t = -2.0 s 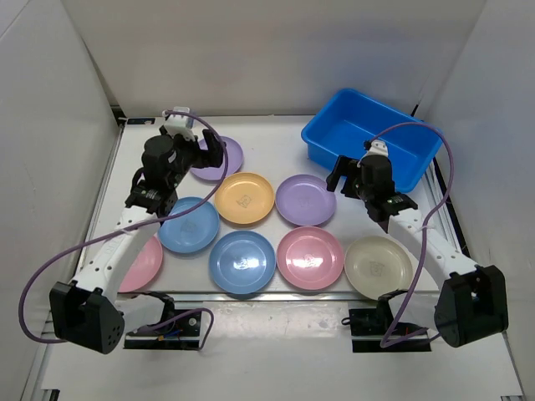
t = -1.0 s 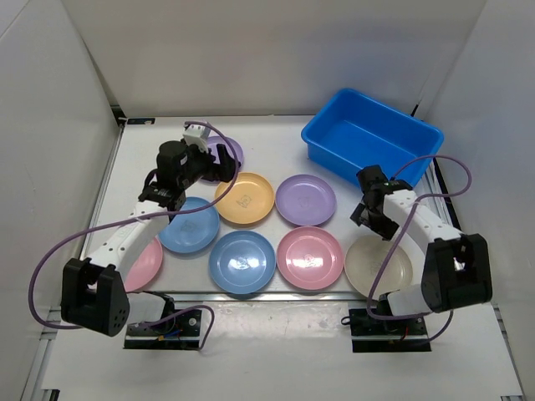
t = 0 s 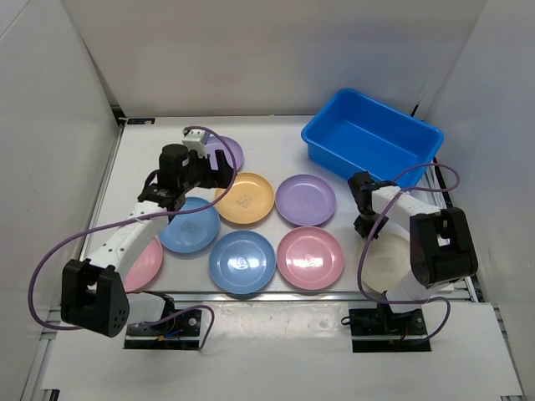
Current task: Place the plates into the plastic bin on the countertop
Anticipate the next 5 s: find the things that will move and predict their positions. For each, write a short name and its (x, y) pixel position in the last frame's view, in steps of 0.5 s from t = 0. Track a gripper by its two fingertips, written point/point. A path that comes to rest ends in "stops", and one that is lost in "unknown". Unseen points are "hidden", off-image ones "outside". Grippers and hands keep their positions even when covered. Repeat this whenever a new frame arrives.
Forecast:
cream plate: (388, 263) (389, 234) (365, 153) (389, 148) (388, 157) (384, 160) stops
purple plate: (217, 158) (217, 158) (217, 158) (217, 158) (217, 158) (217, 158) (217, 158) (221, 155) (220, 144) (245, 137) (262, 155)
robot's left gripper: (212, 169)/(235, 172) (210, 169)/(234, 172) (205, 171)/(229, 171) (192, 178)/(217, 175) (184, 180)/(209, 175) (181, 171)/(205, 164) (180, 167)/(199, 158) (198, 162)/(198, 162) (194, 145)/(194, 145) (218, 141)/(218, 141) (238, 155)/(238, 155)
robot's right gripper: (368, 239)/(370, 240) (362, 217)/(362, 217) (326, 138)/(326, 138) (368, 131)/(368, 131) (363, 148)/(363, 148) (353, 140)/(371, 145) (357, 115)/(385, 124) (354, 136)/(380, 145) (345, 147)/(370, 156) (301, 149)/(323, 149) (288, 157)/(302, 156)

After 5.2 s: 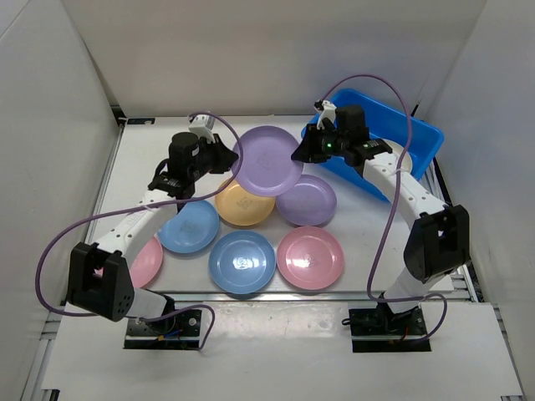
purple plate: (267, 160) (299, 151) (390, 130) (385, 145) (380, 153) stops
blue plate: (188, 225) (188, 225) (188, 225) (188, 225) (188, 225) (188, 224) (187, 213) (188, 180) (228, 165) (272, 162) (327, 139)
orange plate: (245, 200) (245, 200) (245, 200) (245, 200) (245, 200) (245, 199) (249, 196) (256, 192) stops
robot's left gripper: (237, 155)/(237, 155) (222, 154)/(245, 154) (183, 205)/(206, 195) (175, 232)/(196, 215) (174, 247)/(193, 227) (180, 258)/(191, 241) (183, 240)/(183, 240) (165, 198)/(165, 198) (221, 179)/(221, 179) (223, 173)/(237, 173) (199, 179)/(225, 175)
robot's right gripper: (293, 156)/(295, 156) (331, 144)/(331, 144) (414, 146)/(414, 146) (401, 167)/(401, 167) (396, 146)/(411, 168) (394, 129)/(413, 151) (383, 133)/(402, 153) (326, 143)/(351, 147) (282, 170)/(299, 162) (286, 169)/(286, 168) (377, 129)/(378, 130)

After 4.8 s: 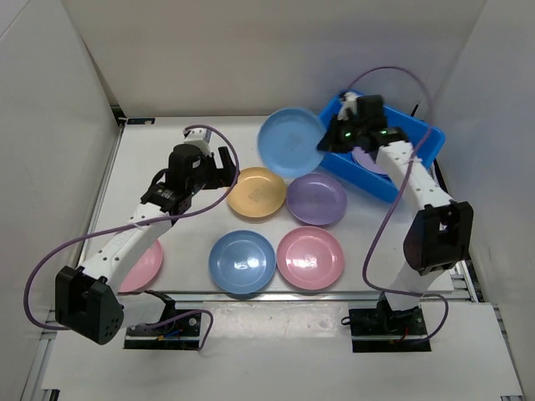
blue plate: (293, 142) (389, 132) (379, 149) (379, 150) (380, 150) (380, 150) (380, 150) (380, 150) (380, 150) (380, 150) hidden
purple plate: (316, 199) (316, 199) (316, 199) (316, 199) (316, 199) (312, 198) (308, 197) (301, 173) (358, 127) (386, 148) (381, 147)
orange plate: (256, 192) (256, 192) (256, 192) (256, 192) (256, 192) (251, 191) (246, 189) stops
robot's left gripper: (212, 172)/(237, 170) (192, 190)/(217, 184) (192, 190)/(217, 184) (192, 187)/(218, 182) (199, 188)/(224, 183) (200, 200)/(224, 195) (197, 200)/(221, 194) (195, 202)/(220, 196) (197, 203)/(221, 198) (198, 195)/(223, 190) (199, 192)/(224, 186)
robot's right gripper: (319, 147)/(320, 147) (404, 148)/(405, 148) (398, 158)/(404, 166) (394, 126)/(414, 142) (336, 206)/(357, 218) (327, 207)/(343, 219) (335, 208)/(335, 208) (326, 181)/(326, 181) (391, 142)/(391, 142) (410, 162)/(411, 164) (401, 143)/(420, 159)

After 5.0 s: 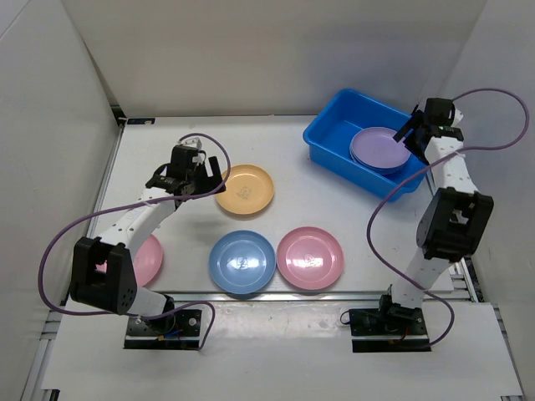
pink plate: (310, 257) (310, 257) (310, 250) (310, 221) (357, 154) (383, 136) (382, 144) stops
orange plate: (245, 189) (245, 189) (245, 189) (245, 189) (245, 189) (245, 189) (245, 189) (245, 189) (253, 186) (266, 183) (290, 168)
robot's left gripper: (199, 192)/(224, 186) (200, 203)/(224, 197) (199, 226)/(223, 219) (198, 221)/(222, 215) (198, 216)/(222, 210) (197, 211)/(221, 204) (200, 201)/(223, 193) (210, 195)/(227, 189) (227, 187)/(227, 187) (239, 177)/(239, 177) (247, 180)/(247, 180)
robot's right gripper: (399, 141)/(419, 157) (324, 203)/(349, 204) (327, 259)/(346, 263) (338, 243)/(338, 243) (380, 153)/(380, 153) (405, 153)/(405, 153) (403, 148)/(417, 163) (378, 126)/(402, 140) (364, 149)/(388, 160) (304, 179)/(327, 176) (305, 184)/(305, 184)

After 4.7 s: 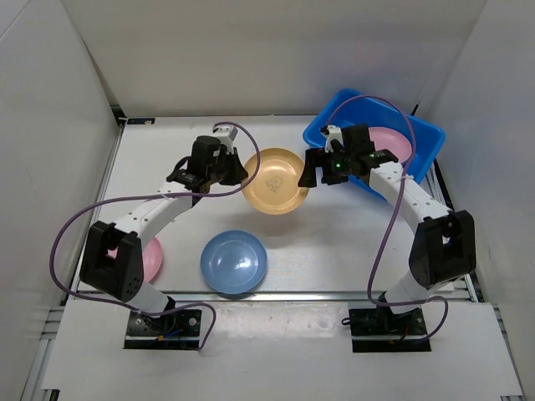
orange plate: (275, 180) (299, 161) (338, 134) (368, 130) (379, 141) stops
blue plate: (234, 261) (234, 261) (234, 261) (234, 261) (234, 261) (234, 261) (242, 236) (255, 194) (257, 190) (260, 191) (292, 168)
robot's left gripper: (246, 174)/(246, 174) (242, 176)/(252, 177) (213, 176)/(238, 175) (188, 202)/(214, 196) (185, 211)/(211, 205) (192, 263)/(213, 253) (214, 259)/(215, 259) (224, 193)/(224, 193) (225, 189)/(225, 189) (230, 189)/(230, 189) (222, 189)/(246, 190)
robot's right gripper: (299, 184)/(320, 181) (305, 182)/(305, 182) (363, 145)/(363, 145) (403, 153)/(403, 153) (398, 147)/(415, 164) (377, 134)/(399, 149) (361, 154)/(384, 168) (300, 183)/(322, 179) (292, 199)/(312, 192) (289, 188)/(311, 180) (294, 187)/(294, 187)

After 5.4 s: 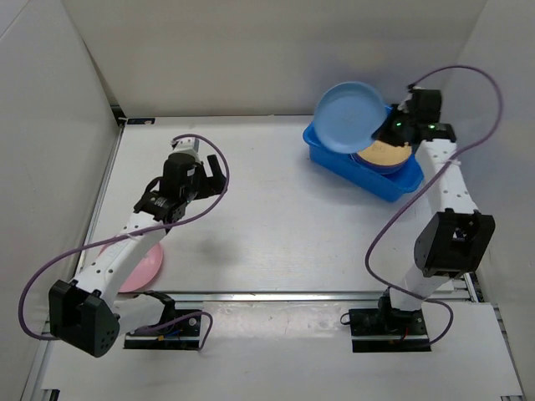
blue plate: (351, 117) (393, 130) (384, 141) stops
pink plate: (130, 261) (130, 261) (130, 261) (130, 261) (129, 263) (129, 272) (189, 210) (239, 178) (273, 179) (282, 164) (317, 129)
robot's left gripper: (199, 184)/(226, 180) (173, 212)/(196, 197) (157, 232)/(178, 213) (140, 256)/(158, 237) (140, 257)/(156, 243) (148, 250)/(148, 250) (194, 187)/(194, 187) (267, 203)/(267, 203) (282, 207)/(282, 207) (282, 199)/(284, 203) (250, 167)/(276, 181)
robot's right gripper: (374, 136)/(374, 136) (406, 154)/(406, 154) (397, 141)/(414, 159) (397, 133)/(417, 152) (392, 133)/(411, 152) (394, 130)/(414, 149) (367, 129)/(389, 141) (316, 134)/(335, 136) (280, 162)/(298, 163) (292, 167)/(292, 167) (351, 128)/(352, 128)

